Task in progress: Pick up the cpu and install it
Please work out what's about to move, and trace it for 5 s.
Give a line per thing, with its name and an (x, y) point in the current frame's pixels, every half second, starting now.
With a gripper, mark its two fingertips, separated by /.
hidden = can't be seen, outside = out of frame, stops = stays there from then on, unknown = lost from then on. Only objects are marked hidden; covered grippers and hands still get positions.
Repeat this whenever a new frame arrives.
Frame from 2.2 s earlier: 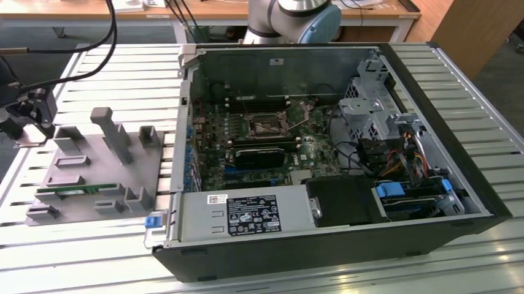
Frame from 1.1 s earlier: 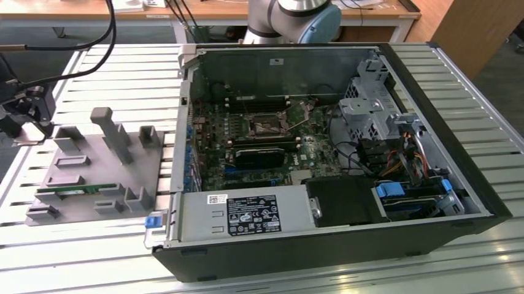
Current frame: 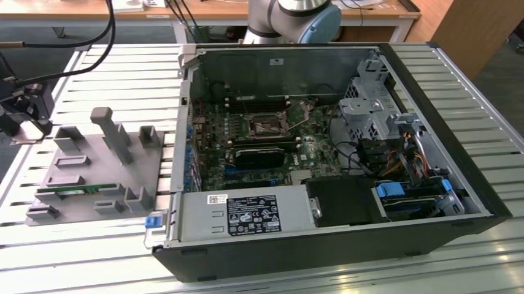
square silver CPU chip: (29, 131) (27, 130) (25, 129) (24, 128) (22, 127) (20, 125) (17, 122) (13, 118) (8, 112) (4, 107) (3, 102)
gripper: (50, 138)/(22, 139) (49, 136)/(20, 137) (48, 135)/(19, 136) (48, 135)/(18, 136) (47, 133)/(17, 134) (45, 132)/(15, 133) (43, 129)/(12, 130) (39, 125)/(9, 126) (35, 120)/(3, 121) (30, 114)/outside (26, 110)/outside

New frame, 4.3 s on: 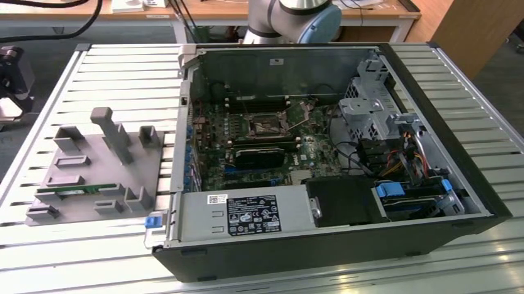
square silver CPU chip: (5, 109) (3, 104) (2, 99) (1, 94) (2, 91) (6, 90) (9, 88) (17, 87) (27, 86) (36, 86) (43, 86)
gripper: (31, 116)/outside (27, 112)/outside (23, 107)/outside (18, 102)/outside (14, 96)/outside (22, 95)/outside (32, 95)/outside (43, 94)/(9, 95) (55, 94)/(21, 94) (62, 94)/(29, 94) (69, 93)/(36, 94)

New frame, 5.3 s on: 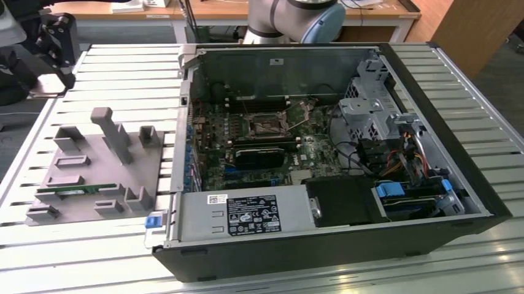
square silver CPU chip: (47, 86) (56, 85) (64, 85) (70, 85) (74, 84) (81, 84) (87, 84) (94, 84) (100, 83) (105, 83) (108, 83)
gripper: (73, 93)/(40, 94) (81, 93)/(48, 93) (88, 93)/(55, 93) (93, 92)/(60, 93) (98, 92)/(66, 93) (103, 92)/(71, 92) (110, 92)/(78, 92) (117, 91)/(85, 92) (122, 91)/(90, 92) (127, 91)/(96, 91) (130, 91)/(99, 91)

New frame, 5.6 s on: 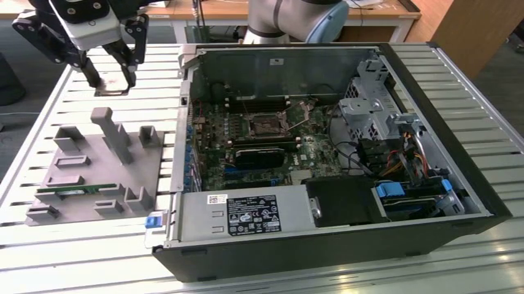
square silver CPU chip: (112, 83) (116, 83) (120, 83) (125, 83) (130, 83) (136, 82) (141, 82) (147, 82) (153, 82) (159, 82) (163, 82)
gripper: (134, 91)/(102, 91) (138, 90)/(107, 91) (141, 90)/(110, 91) (145, 90)/(114, 91) (150, 90)/(119, 90) (155, 90)/(124, 90) (160, 90)/(130, 90) (166, 89)/(136, 90) (172, 89)/(142, 89) (177, 89)/(147, 89) (182, 89)/(152, 89)

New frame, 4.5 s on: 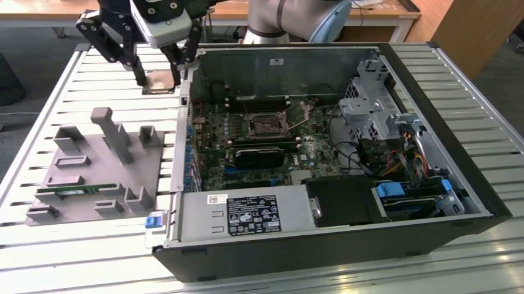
square silver CPU chip: (159, 82) (163, 82) (169, 82) (176, 81) (183, 81) (189, 81) (196, 81) (202, 81) (208, 80) (214, 80) (220, 80)
gripper: (177, 89)/(147, 89) (182, 89)/(152, 89) (187, 88)/(158, 89) (194, 88)/(164, 89) (200, 88)/(170, 88) (206, 88)/(177, 88) (212, 87)/(183, 88) (218, 87)/(189, 88) (224, 87)/(196, 87) (230, 87)/(201, 87) (235, 86)/(207, 87)

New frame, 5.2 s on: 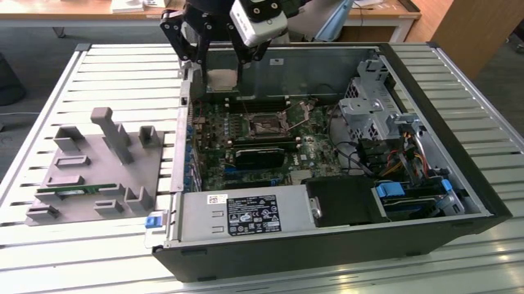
square silver CPU chip: (222, 80) (227, 80) (233, 80) (237, 80) (244, 79) (250, 79) (255, 79) (260, 76) (264, 72) (269, 69) (273, 65)
gripper: (237, 86)/(209, 87) (242, 86)/(214, 87) (247, 86)/(219, 86) (252, 86)/(224, 86) (257, 85)/(229, 86) (263, 85)/(235, 86) (268, 85)/(240, 85) (275, 85)/(248, 85) (282, 82)/(255, 82) (283, 76)/(257, 77) (284, 71)/(259, 71)

